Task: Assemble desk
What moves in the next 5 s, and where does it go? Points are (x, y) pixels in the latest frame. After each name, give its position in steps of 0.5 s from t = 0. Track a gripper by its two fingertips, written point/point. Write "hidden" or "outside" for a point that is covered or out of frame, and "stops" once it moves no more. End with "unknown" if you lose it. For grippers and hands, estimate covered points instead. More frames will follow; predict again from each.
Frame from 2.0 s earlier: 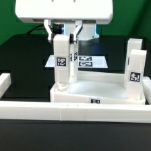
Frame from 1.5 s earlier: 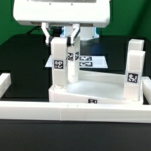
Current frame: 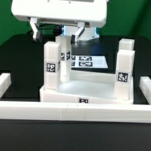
white desk leg: (52, 68) (52, 68) (52, 68) (52, 68) (52, 68) (52, 68) (52, 68) (51, 68) (51, 68) (54, 68) (58, 68)
white desk top with attached legs: (88, 89) (88, 89) (88, 89) (88, 89) (88, 89) (88, 89) (88, 89) (88, 89) (89, 89) (91, 89) (96, 89)
gripper: (40, 39)/(70, 42) (40, 31)/(70, 32) (46, 41)/(75, 39) (43, 39)/(72, 35) (38, 40)/(68, 39) (37, 41)/(67, 40) (34, 51)/(65, 53) (40, 53)/(58, 53) (43, 53)/(56, 53) (45, 53)/(57, 54) (49, 53)/(56, 55)

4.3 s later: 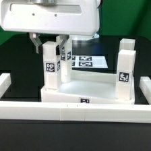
white desk leg: (52, 68) (57, 68) (61, 69) (62, 69) (62, 69) (62, 69) (62, 69) (61, 68) (62, 69) (64, 69) (68, 70)
white desk top with attached legs: (89, 89) (95, 89) (99, 89) (100, 88) (100, 88) (100, 88) (100, 88) (100, 89) (100, 89) (102, 88) (103, 88)
gripper: (43, 53)/(56, 54) (47, 53)/(57, 55) (52, 53)/(57, 56) (51, 52)/(60, 57) (46, 53)/(68, 56) (45, 55)/(75, 54) (44, 57)/(74, 54) (53, 56)/(66, 55) (54, 57)/(67, 56) (56, 56)/(66, 58) (60, 56)/(68, 59)

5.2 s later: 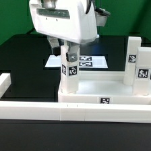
gripper: (58, 55)/(70, 60) (54, 56)/(80, 58) (49, 57)/(79, 56) (53, 59)/(82, 57) (58, 60)/(76, 57) (60, 59)/(73, 58) (61, 59)/(74, 59) (63, 58)/(73, 60) (62, 57)/(76, 61) (58, 58)/(86, 60) (56, 60)/(86, 59)

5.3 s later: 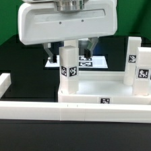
gripper: (56, 62)/(85, 58) (57, 62)/(79, 58) (62, 61)/(74, 59) (61, 60)/(74, 60) (63, 59)/(74, 61) (63, 59)/(74, 61) (55, 60)/(84, 61) (54, 62)/(83, 59) (54, 63)/(79, 58) (62, 62)/(73, 59) (60, 61)/(73, 60)

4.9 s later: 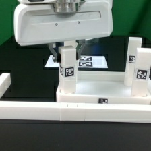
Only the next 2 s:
white desk leg: (68, 71) (68, 71) (62, 70) (61, 70) (61, 70)
white desk top with attached legs: (103, 88) (103, 88) (100, 90) stops
gripper: (60, 61)/(72, 59) (61, 61)/(75, 61) (56, 59)/(69, 61) (55, 59)/(68, 61) (55, 50)/(81, 54)

